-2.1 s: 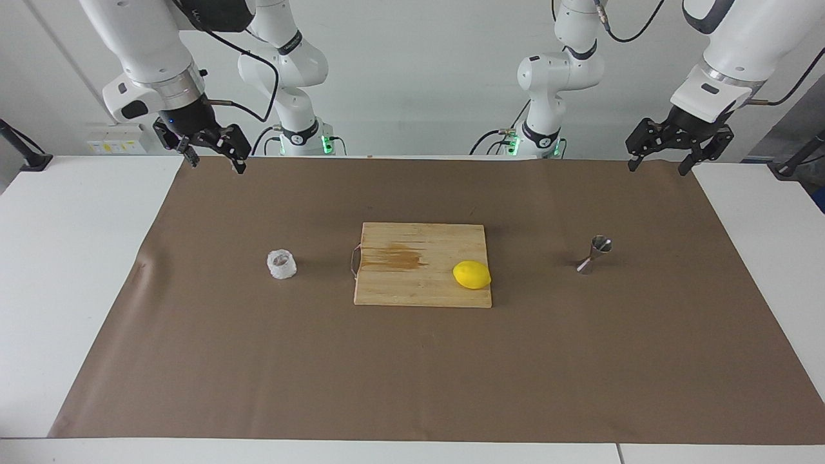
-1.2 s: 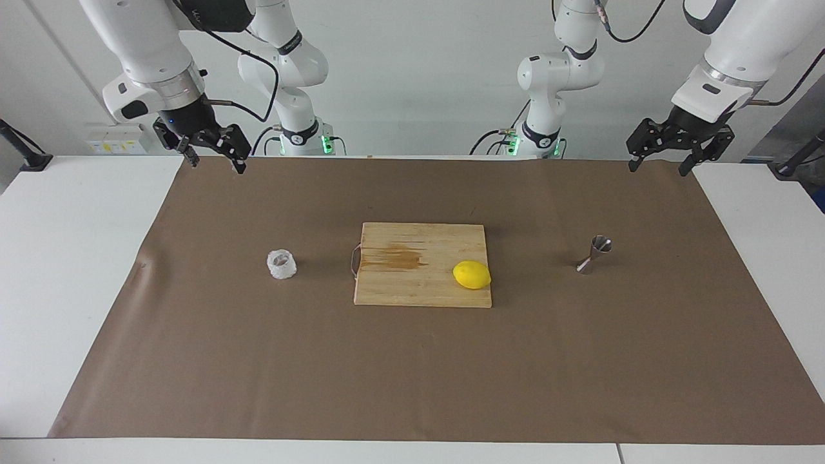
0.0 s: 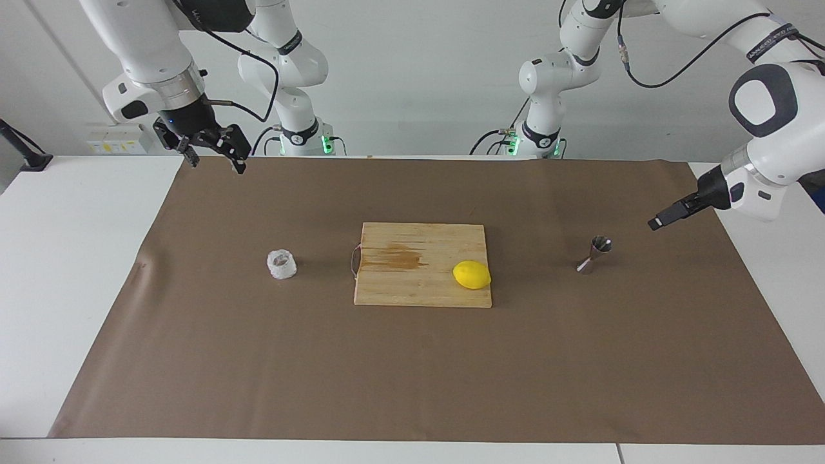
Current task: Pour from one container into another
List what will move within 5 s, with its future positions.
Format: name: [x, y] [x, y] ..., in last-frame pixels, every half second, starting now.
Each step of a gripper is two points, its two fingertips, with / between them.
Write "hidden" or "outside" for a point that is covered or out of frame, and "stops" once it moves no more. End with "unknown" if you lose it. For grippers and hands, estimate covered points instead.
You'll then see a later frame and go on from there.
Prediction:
robot's left gripper: [654, 225]/[680, 213] [652, 249]/[661, 226] [643, 263]/[643, 237] [628, 271]/[621, 243] [619, 270]/[610, 241] [610, 264]/[601, 235] [607, 263]/[597, 234] [603, 265]/[592, 236] stops

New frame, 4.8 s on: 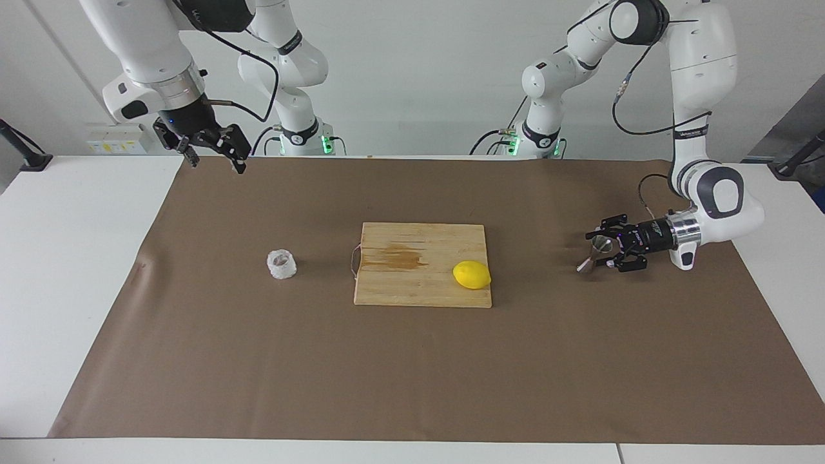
metal jigger: [594, 254] [594, 254] [600, 252] [605, 250] [604, 247] [590, 238] [540, 230] [456, 225] [427, 230] [418, 243] [415, 245]
robot's left gripper: [597, 264]/[588, 239] [594, 261]/[587, 242] [590, 256]/[587, 248] [590, 254]/[589, 251] [591, 253]/[589, 250] [580, 243]/[578, 239] [529, 229]/[528, 225] [440, 231]/[438, 227] [409, 236]/[407, 232] [403, 253]/[401, 249] [399, 254]/[397, 250]

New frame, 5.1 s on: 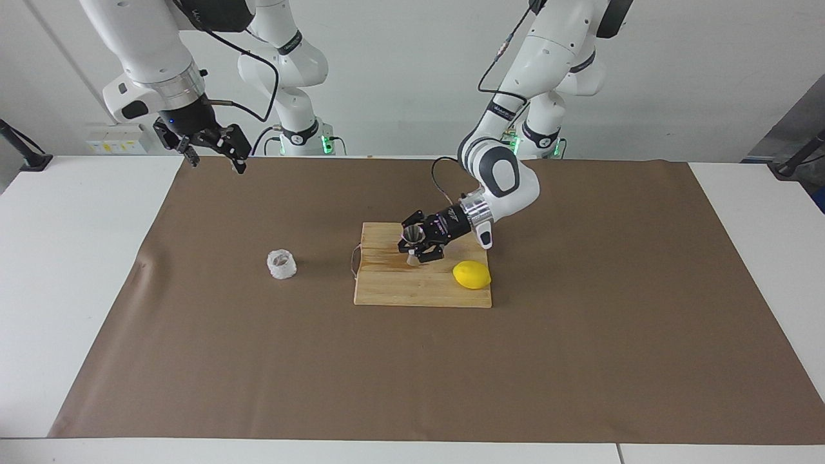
robot's left gripper: [398, 253]/[396, 250] [399, 254]/[397, 249] [397, 253]/[395, 248] [400, 255]/[395, 245] [407, 262]/[396, 239] [414, 265]/[398, 236] [417, 265]/[401, 236] [421, 257]/[406, 228] [435, 256]/[422, 227] [462, 247]/[454, 215] [522, 235]/[520, 203]
robot's right gripper: [197, 163]/[241, 170] [200, 163]/[244, 170] [200, 168]/[246, 167] [206, 186]/[252, 172] [225, 191]/[266, 171] [244, 211]/[272, 183] [257, 234]/[276, 203] [259, 252]/[273, 221] [260, 264]/[273, 234] [262, 272]/[273, 242] [271, 278]/[281, 249]

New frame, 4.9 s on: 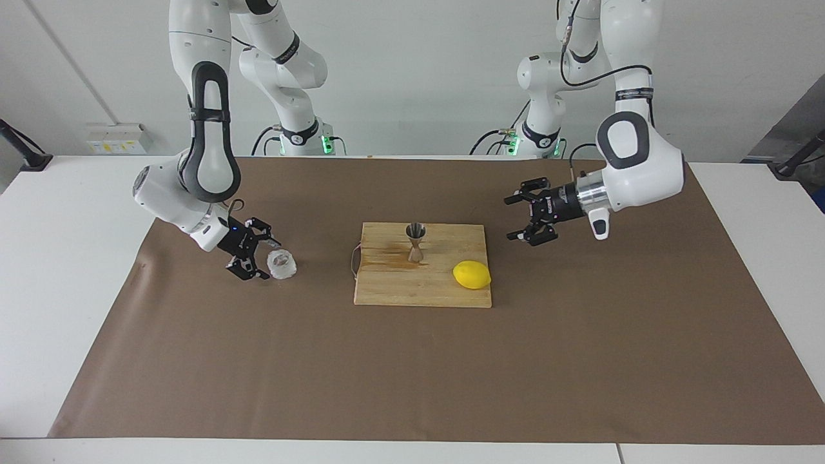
small translucent white cup: [281, 264] [281, 264] [282, 264] [282, 264] [282, 263] [285, 263] [297, 264] [319, 257] [346, 251] [367, 245] [383, 239]
robot's left gripper: [510, 237]/[507, 204] [563, 233]/[562, 201] [582, 221]/[595, 195] [609, 203]/[635, 186] [637, 186]/[679, 182] [642, 193]/[687, 193] [637, 193]/[683, 193] [639, 181]/[685, 181] [637, 167]/[683, 168] stops
robot's right gripper: [269, 277]/[279, 248] [274, 279]/[284, 250] [280, 278]/[289, 249] [283, 281]/[292, 252] [282, 281]/[291, 253] [288, 277]/[293, 261] [300, 279]/[305, 262] [320, 273]/[327, 256] [345, 266]/[353, 249] [365, 259]/[373, 243] [377, 255]/[384, 240]

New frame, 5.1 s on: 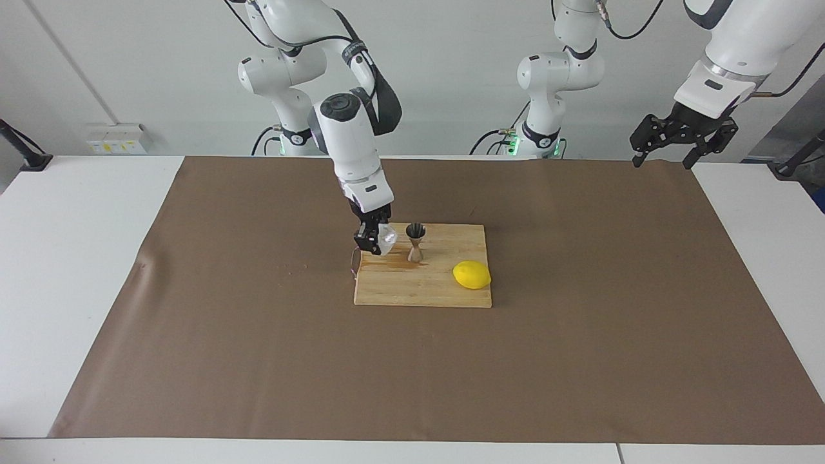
small translucent white cup: [384, 238] [394, 236] [401, 233] [398, 233] [398, 230] [399, 225] stops
robot's right gripper: [378, 254]/[385, 239] [385, 251]/[393, 237] [392, 247]/[398, 235] [390, 246]/[395, 235] [392, 242]/[396, 232] [395, 235]/[398, 227] stops

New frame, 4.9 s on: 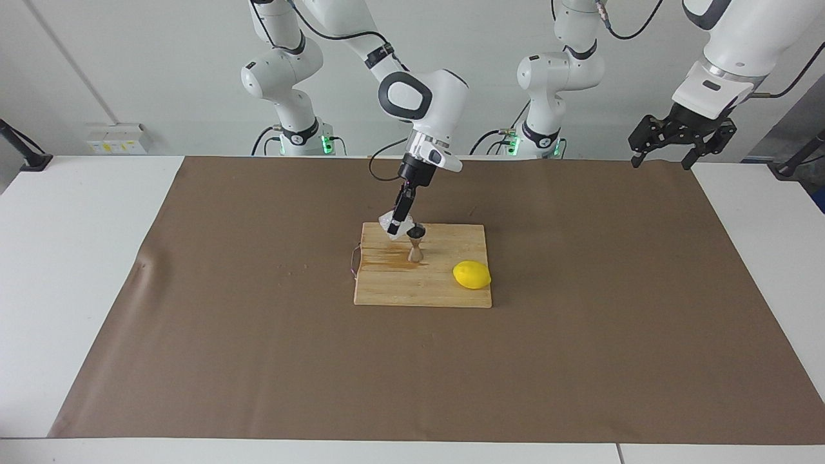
small translucent white cup: [396, 224] [393, 222] [397, 222] [385, 222] [378, 223] [336, 240] [309, 248] [295, 254] [295, 259] stops
robot's left gripper: [638, 163]/[685, 165] [638, 163]/[685, 165] [638, 163]/[685, 165] [638, 164]/[685, 165] [637, 164]/[684, 165] [622, 167]/[668, 170] [619, 170]/[666, 174] stops
robot's right gripper: [392, 234]/[393, 228] [388, 232]/[391, 226] [389, 232]/[394, 225] [378, 234]/[385, 225] [361, 239]/[370, 228] [329, 255]/[339, 240] [297, 265]/[305, 248] [297, 269]/[304, 253] [296, 274]/[302, 258] [301, 275]/[307, 259] [297, 279]/[307, 250]

